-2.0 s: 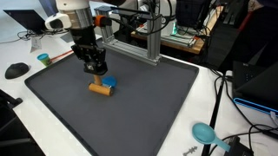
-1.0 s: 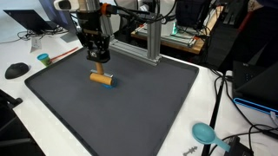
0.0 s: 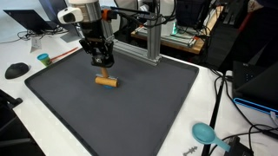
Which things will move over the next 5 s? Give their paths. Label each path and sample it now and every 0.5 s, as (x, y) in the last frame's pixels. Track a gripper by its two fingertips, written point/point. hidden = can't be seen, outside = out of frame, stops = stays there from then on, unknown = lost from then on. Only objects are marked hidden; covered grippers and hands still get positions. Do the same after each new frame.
wooden roller with handle: (106, 78) (105, 79) (106, 79) (107, 77) (108, 76) (108, 74) (107, 69) (106, 63) (105, 51) (112, 42) (123, 37)
gripper: (98, 62)/(106, 63) (97, 63)/(106, 64) (97, 63)/(106, 64) (98, 62)/(106, 62) (98, 61)/(107, 61) (98, 60)/(107, 61) (100, 58)/(108, 58) (96, 50)/(104, 51) (92, 29)/(99, 31) (104, 19)/(111, 21) (117, 15)/(124, 17)

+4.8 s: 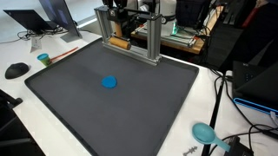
wooden roller with handle: (119, 39) (127, 36) (131, 34) (135, 31) (138, 32) stops
gripper: (113, 16)/(120, 18) (121, 14)/(129, 16) (125, 13)/(133, 14) (130, 9)/(137, 10) (133, 11)/(140, 13) (134, 11)/(140, 12) (134, 10)/(142, 11) (131, 7)/(145, 10) (129, 4)/(144, 8) outside outside

